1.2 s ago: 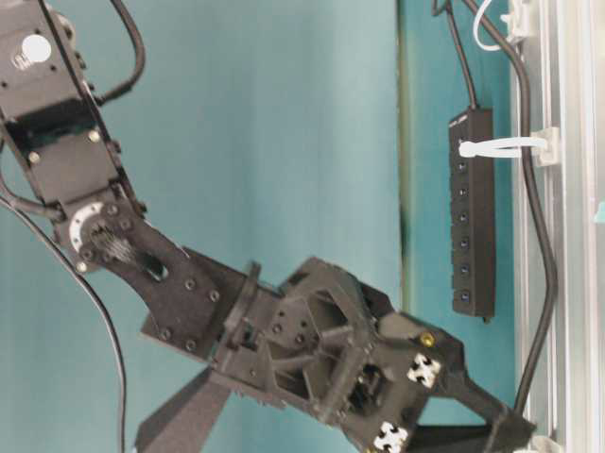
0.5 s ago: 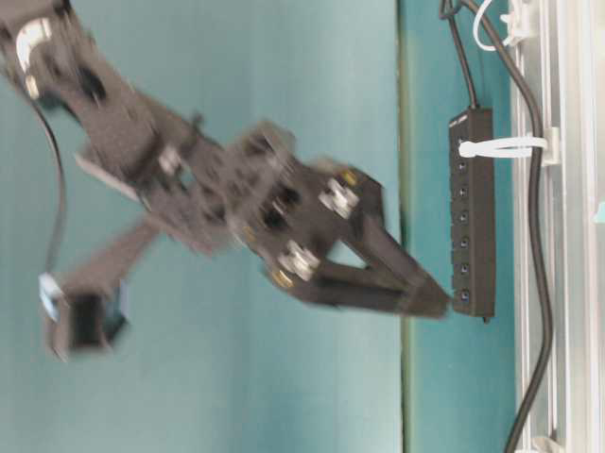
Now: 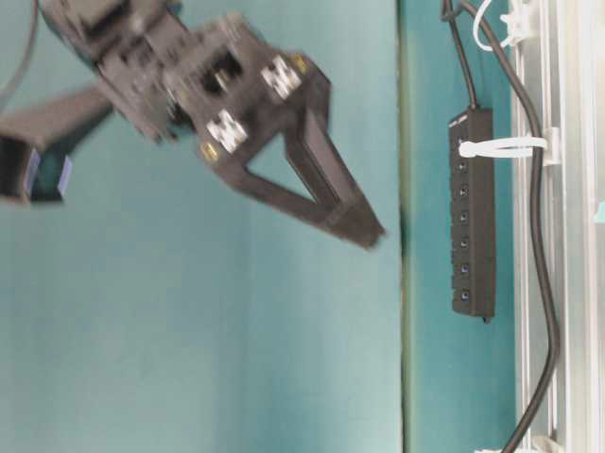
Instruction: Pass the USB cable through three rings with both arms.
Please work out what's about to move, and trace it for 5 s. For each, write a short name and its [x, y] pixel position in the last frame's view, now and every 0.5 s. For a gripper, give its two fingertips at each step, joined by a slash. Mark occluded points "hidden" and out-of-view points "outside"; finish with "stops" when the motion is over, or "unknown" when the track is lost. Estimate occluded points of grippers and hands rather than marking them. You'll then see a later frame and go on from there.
black robot gripper: [382, 233]/[373, 244] [343, 163]/[337, 181] [305, 93]/[301, 118] [283, 51]/[281, 80] [285, 52]/[284, 81] [285, 53]/[284, 82] [287, 54]/[285, 82] [292, 53]/[288, 83] [301, 54]/[295, 84] [311, 55]/[303, 85] [308, 57]/[302, 86]

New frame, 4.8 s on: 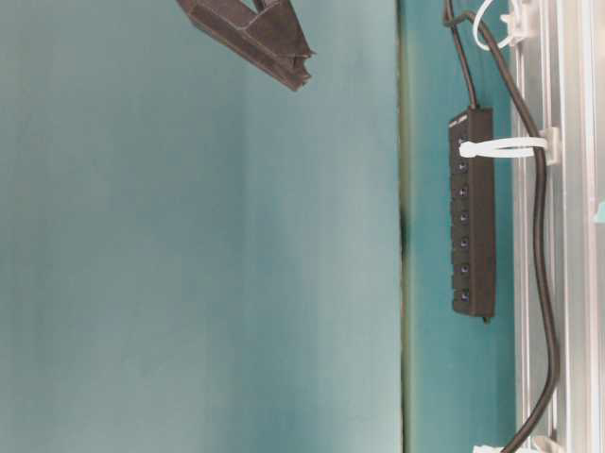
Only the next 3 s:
black robot gripper: [311, 55]/[303, 85] [299, 62]/[295, 90] [283, 70]/[282, 97] [264, 79]/[266, 105] [246, 87]/[250, 114] stops

